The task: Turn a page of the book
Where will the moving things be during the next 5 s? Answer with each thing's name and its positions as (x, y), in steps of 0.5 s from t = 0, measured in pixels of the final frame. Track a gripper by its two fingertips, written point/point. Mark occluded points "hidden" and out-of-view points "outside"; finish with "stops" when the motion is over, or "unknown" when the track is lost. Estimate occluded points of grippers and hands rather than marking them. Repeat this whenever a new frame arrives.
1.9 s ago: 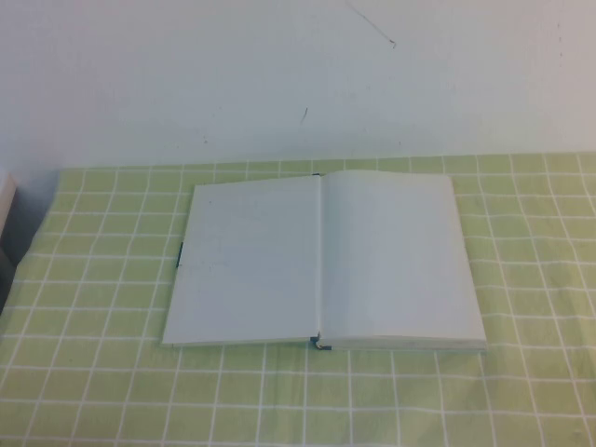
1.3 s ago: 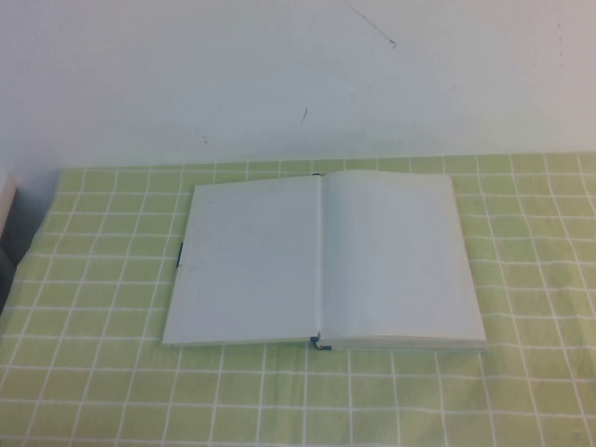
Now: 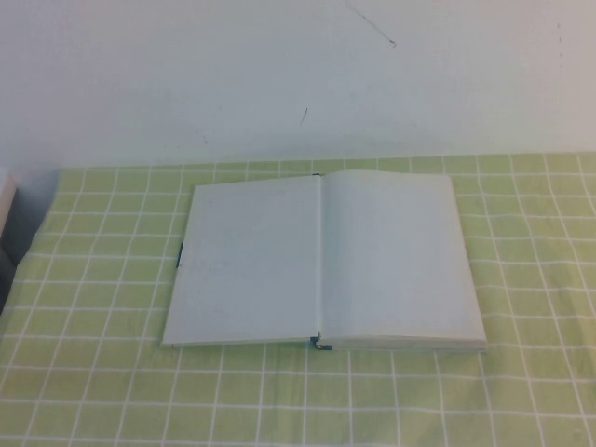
robot's left gripper: outside outside outside (29, 247)/(29, 247) (176, 176)/(176, 176) (225, 226)/(225, 226) (233, 274)/(233, 274) (234, 272)/(234, 272) stops
robot's right gripper: outside outside outside outside (535, 220)/(548, 217) (510, 248)/(535, 242) (466, 265)/(488, 267) (442, 278)/(463, 282) (428, 241)/(444, 245) (432, 257)/(449, 261) (427, 253)/(445, 256)

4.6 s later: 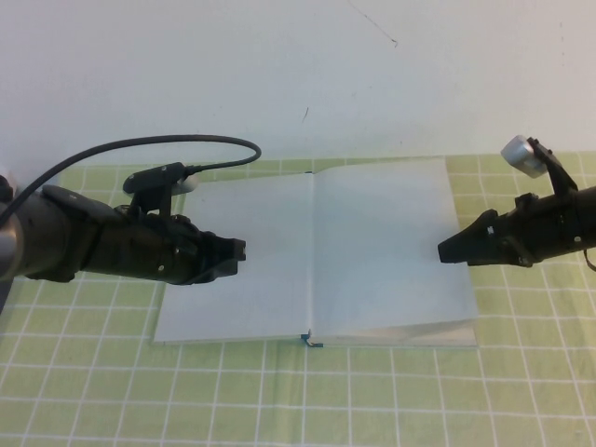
robot's left gripper: (235, 271)/(235, 271) (237, 267)/(237, 267) (247, 270)/(247, 270) (249, 273)/(249, 273) (273, 278)/(273, 278) stops
robot's right gripper: (435, 260)/(452, 263) (422, 255)/(439, 257) (431, 265)/(452, 265) (438, 268)/(461, 267) (436, 269)/(460, 270) (431, 279)/(454, 283) (427, 270)/(449, 274) (427, 259)/(450, 263) (428, 255)/(450, 259) (425, 248)/(445, 252) (423, 240)/(443, 244)

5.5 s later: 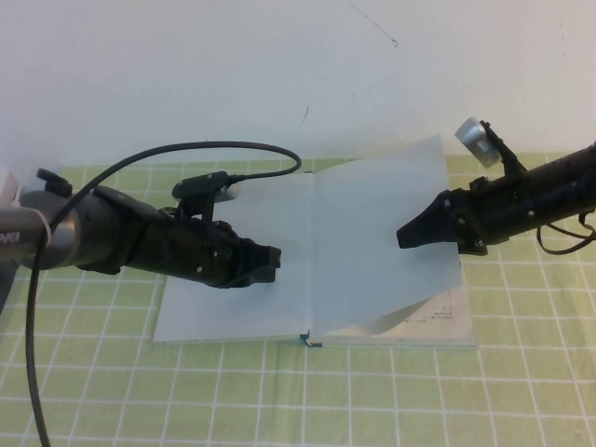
white book pages: (382, 237) (380, 233) (378, 229) (377, 227) (375, 224) (372, 225) (367, 227) (368, 225) (361, 218) (356, 216) (323, 228)
robot's left gripper: (273, 280)/(274, 280) (276, 281)/(276, 281) (341, 247)/(342, 247) (470, 328)/(471, 329) (459, 335)/(459, 335) (412, 287)/(412, 287) (392, 274)/(392, 274) (378, 274)/(378, 274) (377, 275)/(377, 275) (368, 278)/(368, 278) (317, 269)/(317, 269)
robot's right gripper: (395, 246)/(410, 254) (386, 246)/(400, 255) (379, 229)/(391, 241) (376, 218)/(386, 232) (376, 219)/(385, 232) (376, 218)/(385, 232) (387, 218)/(396, 225) (429, 211)/(439, 210) (440, 242)/(442, 242) (408, 289)/(408, 289) (409, 291)/(409, 291)

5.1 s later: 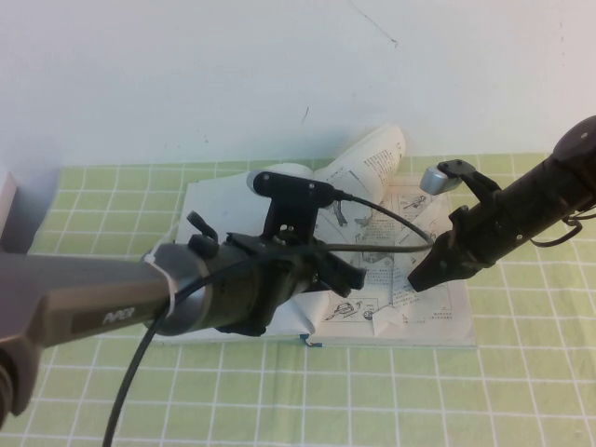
white book pages: (317, 231) (314, 233) (312, 235) (302, 234) (277, 237) (263, 245) (249, 252) stops
robot's left gripper: (316, 263)/(316, 263) (304, 248)/(304, 249) (299, 242)/(299, 242) (271, 160)/(271, 160) (262, 134)/(262, 134) (254, 133)/(254, 133) (249, 132)/(249, 132) (343, 95)/(343, 95) (342, 179)/(342, 179) (188, 108)/(188, 108) (119, 191)/(120, 191)
robot's right gripper: (409, 291)/(409, 291) (401, 284)/(401, 284) (349, 266)/(349, 266) (325, 246)/(325, 246) (274, 265)/(274, 265) (267, 261)/(269, 257) (282, 238)/(288, 230) (505, 128)/(505, 127) outside outside outside

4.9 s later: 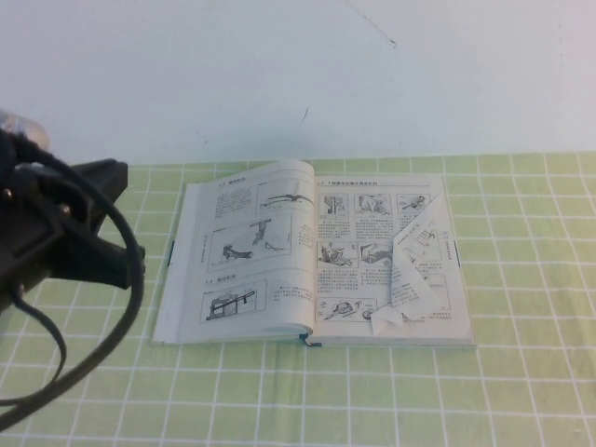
robot's left gripper: (121, 176)/(121, 176) (116, 188)/(116, 188) (117, 190)/(117, 190) (36, 230)/(37, 230) outside outside outside stops

